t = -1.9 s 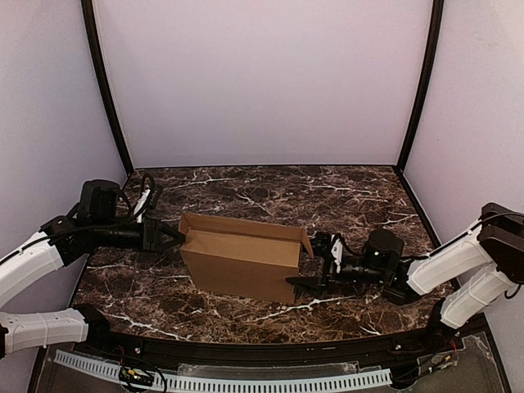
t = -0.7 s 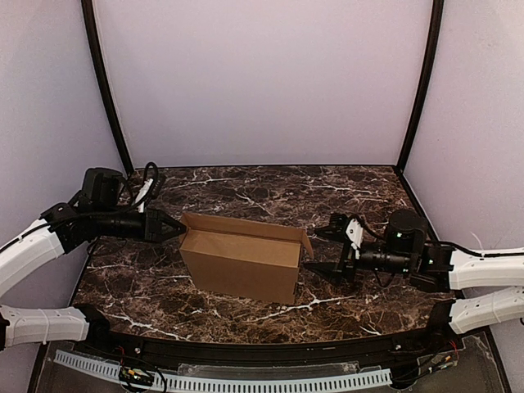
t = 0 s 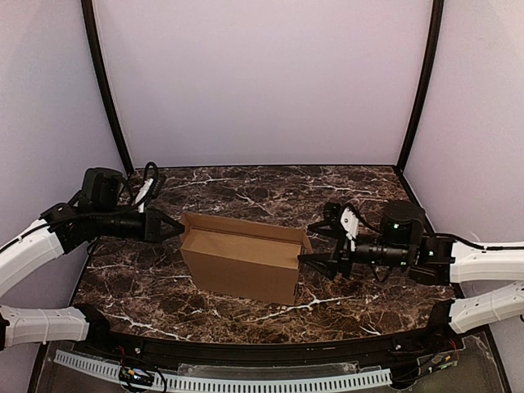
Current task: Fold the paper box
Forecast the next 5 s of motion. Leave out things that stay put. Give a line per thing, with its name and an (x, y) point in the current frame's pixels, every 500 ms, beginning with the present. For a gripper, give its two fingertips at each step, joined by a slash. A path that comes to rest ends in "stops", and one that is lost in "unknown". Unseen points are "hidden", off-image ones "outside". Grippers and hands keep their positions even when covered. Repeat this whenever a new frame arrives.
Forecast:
robot's right gripper: (299, 258)/(308, 229) (302, 254)/(310, 233) (305, 258)/(311, 242) (304, 260)/(308, 252) (300, 259)/(301, 256) (292, 252)/(294, 249) (290, 245)/(292, 243) (291, 235)/(294, 234) (300, 235)/(302, 234) stops

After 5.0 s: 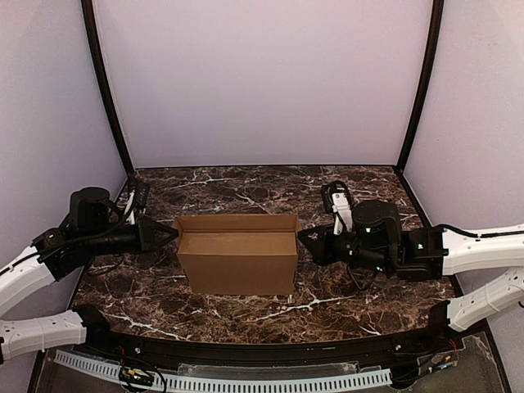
brown cardboard box: (238, 253) (238, 253) (238, 253) (238, 253) (238, 254) (238, 255) (239, 255) (239, 256) (239, 258) (238, 261) (237, 263)
robot's right gripper: (299, 234)/(301, 234) (296, 233)/(298, 233) (297, 233)/(299, 233) (298, 234)/(300, 234) (297, 236)/(298, 236) (299, 238)/(299, 238) (299, 241)/(299, 241) (298, 243)/(298, 243) (299, 249)/(299, 249) (299, 255)/(299, 255) (292, 259)/(308, 256)

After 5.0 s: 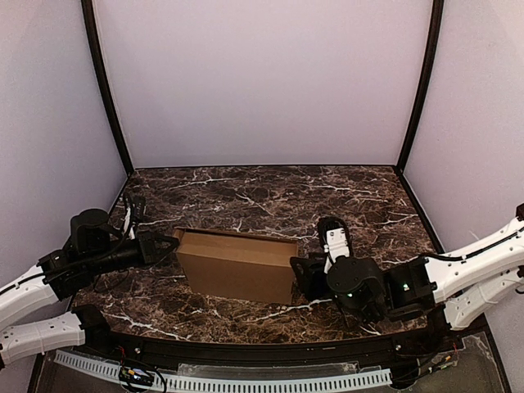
robot's left gripper: (178, 244)/(178, 243) (179, 242)/(179, 242) (179, 241)/(179, 241) (177, 240)/(178, 239) (174, 247)/(179, 245) (168, 237)/(173, 235) (185, 204)/(185, 204) (194, 244)/(194, 244) stops
robot's right gripper: (292, 260)/(309, 255) (288, 241)/(307, 230) (248, 195)/(248, 195) (231, 216)/(231, 216) (233, 230)/(233, 230) (236, 240)/(236, 240) (236, 241)/(236, 241) (235, 243)/(235, 243) (237, 244)/(237, 244) (274, 215)/(274, 215) (286, 246)/(286, 246)

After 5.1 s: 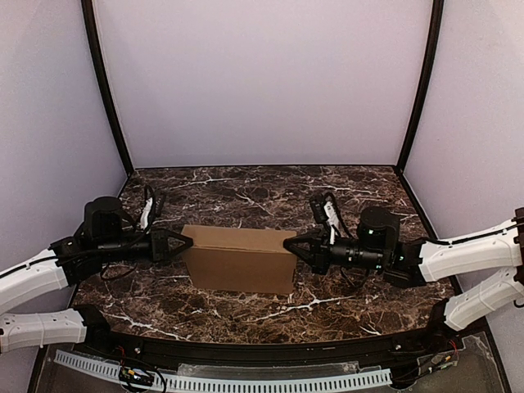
brown cardboard box: (239, 259) (238, 258) (238, 259) (237, 258) (237, 258) (237, 258) (238, 258) (238, 259) (243, 266) (243, 274) (239, 274)
robot's left gripper: (192, 242)/(192, 242) (181, 205)/(182, 205) (191, 234)/(191, 234) (187, 235)/(187, 235) (182, 220)/(182, 220) (190, 263)/(190, 263) (192, 290)/(192, 290) (194, 276)/(194, 276) (209, 271)/(209, 271) (231, 271)/(231, 271) (231, 270)/(231, 270)
robot's right gripper: (286, 245)/(286, 245) (285, 245)/(285, 245) (285, 244)/(285, 244) (282, 241)/(282, 241) (278, 213)/(278, 213) (278, 202)/(278, 202) (261, 209)/(261, 209) (259, 226)/(259, 226) (259, 249)/(259, 249) (252, 259)/(252, 259) (243, 252)/(243, 252)

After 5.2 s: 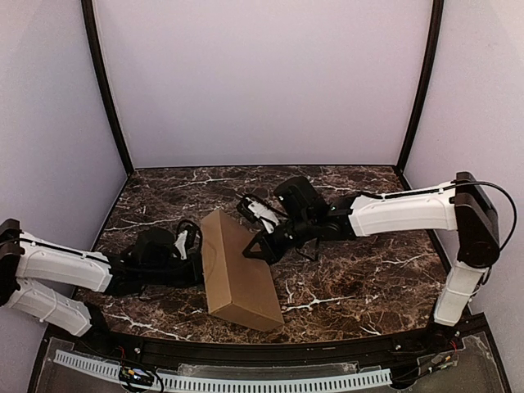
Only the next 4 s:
brown cardboard box: (237, 274) (238, 281) (245, 288) (254, 285) (269, 273) (274, 258) (273, 254) stops
robot's left gripper: (219, 270)/(219, 270) (199, 275)/(200, 275) (193, 292)/(194, 292) (214, 289)/(215, 289) (232, 275)/(233, 275) (235, 246)/(237, 246) (203, 212)/(220, 214) (160, 172)/(193, 184) (145, 162)/(173, 170)
robot's right gripper: (245, 254)/(245, 254) (254, 249)/(254, 249) (271, 243)/(272, 243) (292, 268)/(293, 268) (301, 260)/(302, 260) (307, 246)/(308, 246) (322, 207)/(338, 201) (350, 177)/(379, 166) (362, 176)/(392, 171)

